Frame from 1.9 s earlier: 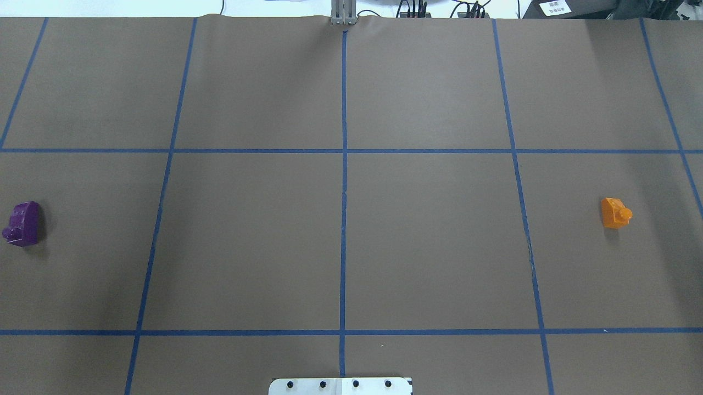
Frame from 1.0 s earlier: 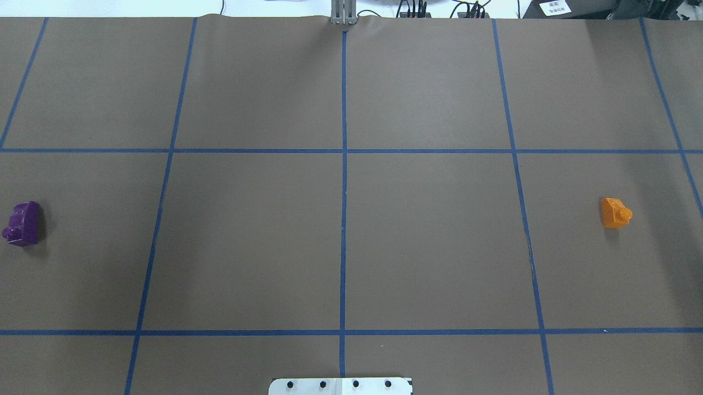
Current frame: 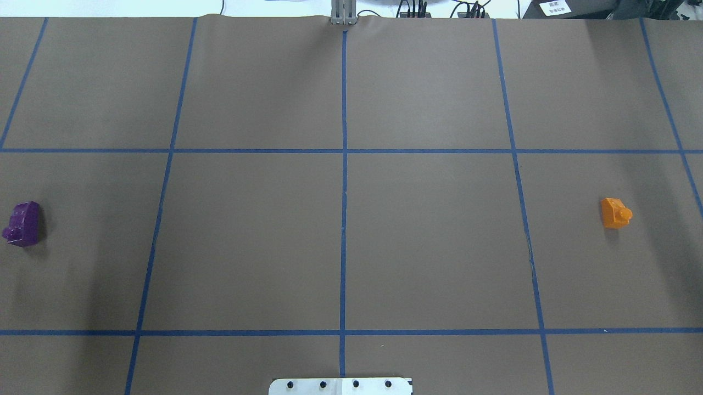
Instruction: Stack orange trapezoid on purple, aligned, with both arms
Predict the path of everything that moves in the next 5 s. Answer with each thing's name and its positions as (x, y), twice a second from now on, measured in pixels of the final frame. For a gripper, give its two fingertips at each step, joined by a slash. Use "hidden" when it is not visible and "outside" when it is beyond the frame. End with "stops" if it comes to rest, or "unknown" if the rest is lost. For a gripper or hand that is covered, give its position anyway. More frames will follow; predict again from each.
purple trapezoid block: (22, 224) (22, 224) (23, 224) (24, 223) (39, 212) (99, 191) (214, 171) (318, 156) (345, 163) (347, 172) (349, 177)
robot's left gripper: outside outside/(12, 220) outside/(37, 216) (4, 226)/(44, 221) (24, 225)/(39, 223) (89, 176)/(105, 176) (209, 157)/(224, 161) (312, 155)/(326, 160) (339, 165)/(353, 171) (339, 173)/(353, 178) (342, 177)/(355, 182)

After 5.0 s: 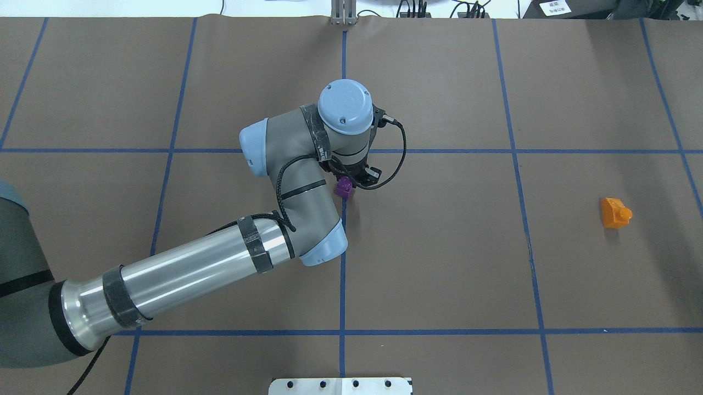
orange trapezoid block: (615, 213) (615, 213) (615, 213) (615, 213) (615, 213) (615, 213) (615, 213) (615, 213) (615, 213) (615, 212) (602, 193)
robot's left gripper: (342, 177)/(355, 182) (334, 171)/(363, 183) (320, 135)/(358, 148) (282, 103)/(325, 116) (202, 94)/(247, 113) (182, 94)/(226, 114) (177, 95)/(222, 115) (176, 96)/(221, 116) (176, 97)/(220, 117) (176, 97)/(221, 117) (169, 100)/(214, 120)
robot's right gripper: outside outside outside (666, 174)/outside (626, 194)/(667, 193) (608, 207)/(647, 205) (602, 219)/(640, 217) (596, 215)/(629, 214) (596, 216)/(629, 215) (603, 217)/(622, 217) (592, 199)/(607, 200)

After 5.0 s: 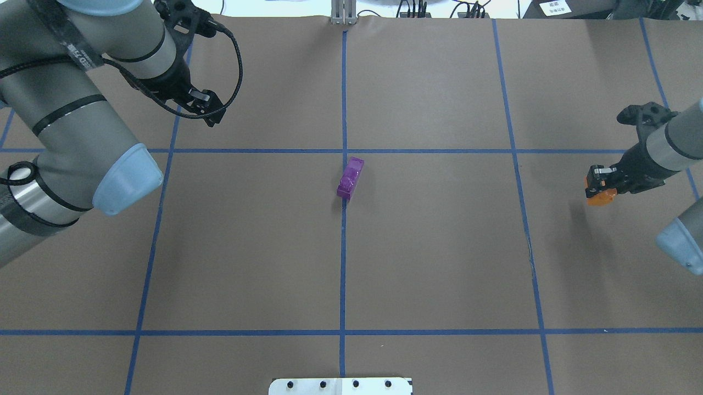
orange trapezoid block: (601, 191) (527, 162) (450, 161) (373, 163) (345, 163) (344, 167) (344, 170) (345, 173) stops
robot's left gripper: (167, 101)/(212, 120) (121, 97)/(166, 117) (49, 95)/(95, 116) (22, 97)/(68, 119) (20, 99)/(66, 121) stops
robot's right gripper: (588, 195)/(602, 196) (515, 161)/(531, 163) (415, 165)/(431, 169) (354, 167)/(369, 173) (338, 166)/(352, 172) (338, 170)/(352, 177) (339, 176)/(352, 182) stops

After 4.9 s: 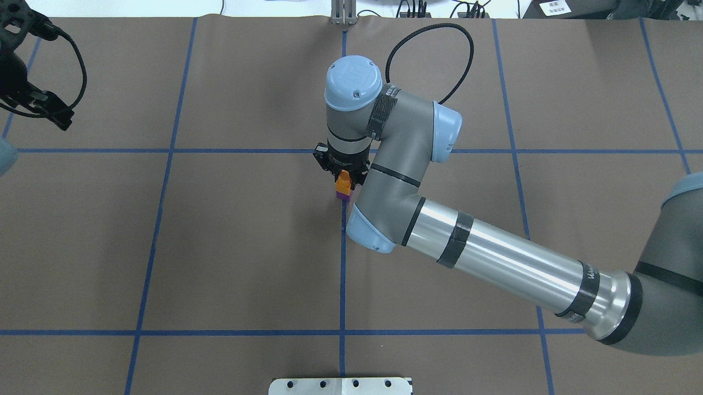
robot's left gripper: (20, 103)/(66, 125) (20, 103)/(66, 125) (21, 103)/(67, 125) (16, 99)/(62, 121) outside/(8, 108) outside outside outside outside outside outside
robot's right gripper: (340, 181)/(353, 186) (340, 181)/(353, 187) (335, 174)/(358, 184) (334, 133)/(373, 151) (441, 88)/(483, 104) (624, 101)/(666, 103) outside outside outside outside outside

